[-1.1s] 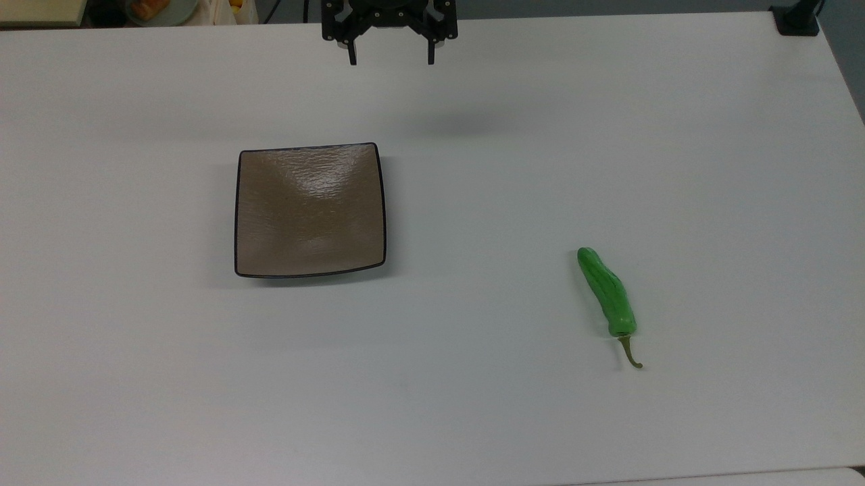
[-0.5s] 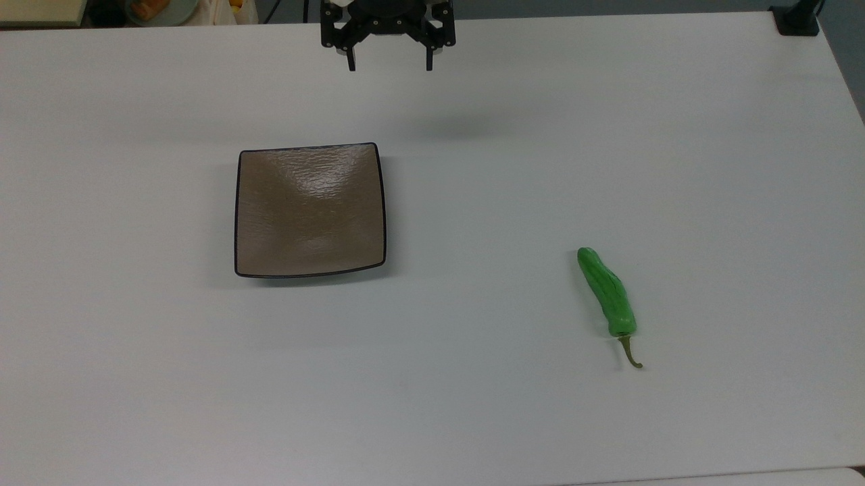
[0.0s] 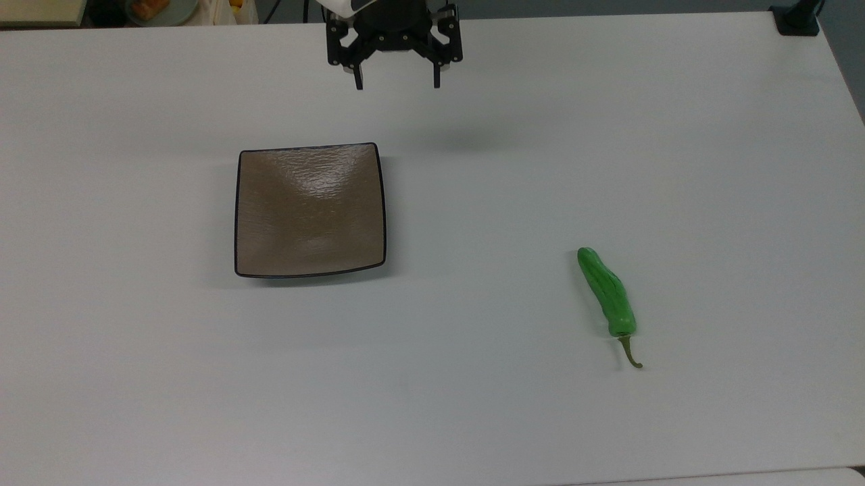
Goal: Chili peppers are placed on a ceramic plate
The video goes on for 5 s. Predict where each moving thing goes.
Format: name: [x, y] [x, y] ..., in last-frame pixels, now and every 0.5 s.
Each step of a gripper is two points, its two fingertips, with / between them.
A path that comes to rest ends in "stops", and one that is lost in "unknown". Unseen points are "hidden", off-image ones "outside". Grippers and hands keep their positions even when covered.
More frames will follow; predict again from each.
green chili pepper: [608, 296] [608, 296] [608, 296] [608, 296] [608, 296] [608, 296] [607, 297] [591, 289] [544, 254] [469, 202] [383, 200]
gripper: [363, 84]/[433, 82] [423, 153]/[491, 145] [489, 208]/[558, 194] [552, 256]/[620, 240] [572, 283]/[638, 271] [584, 293]/[645, 283] [600, 299]/[627, 295] [588, 300]/[615, 297] [533, 259]/[559, 254] [457, 201]/[484, 196] [357, 200]/[384, 197]

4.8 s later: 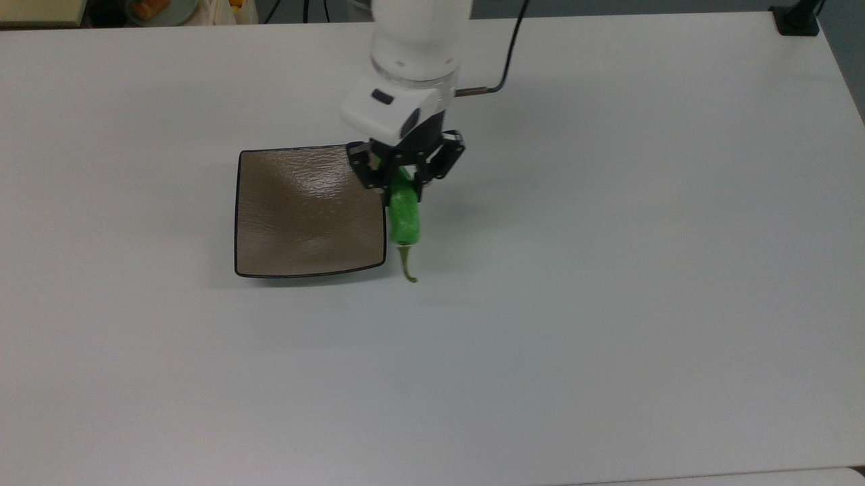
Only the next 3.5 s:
green chili pepper: [400, 201] [346, 197] [306, 220] stops
gripper: [388, 200]/[415, 197] [330, 198]/[358, 195] [314, 192]/[378, 185] [330, 181]/[396, 176] [354, 117]/[422, 112] [350, 79]/[419, 78] [333, 65]/[402, 66] [319, 62]/[388, 66]

